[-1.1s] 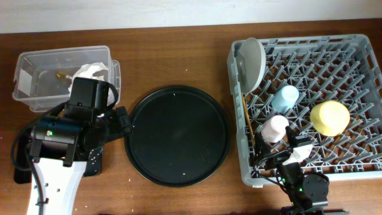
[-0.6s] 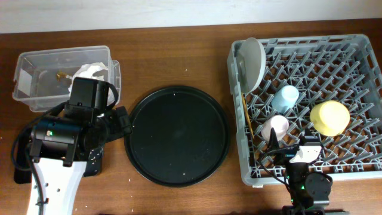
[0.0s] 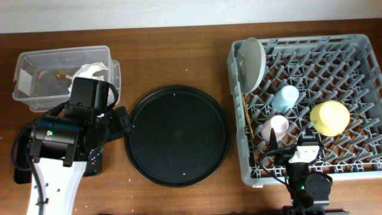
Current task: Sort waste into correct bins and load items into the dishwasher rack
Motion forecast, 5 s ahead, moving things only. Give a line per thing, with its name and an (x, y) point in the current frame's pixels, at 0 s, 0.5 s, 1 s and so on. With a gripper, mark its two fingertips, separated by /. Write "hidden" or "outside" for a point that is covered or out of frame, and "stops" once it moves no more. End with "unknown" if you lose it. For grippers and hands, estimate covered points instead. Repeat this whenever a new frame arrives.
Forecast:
robot's left gripper: (88, 134)/(124, 121) (88, 134)/(124, 121) (87, 133)/(123, 120) (108, 135)/(140, 134) (108, 135)/(140, 140) (98, 134)/(132, 136) (94, 137)/(128, 137) stops

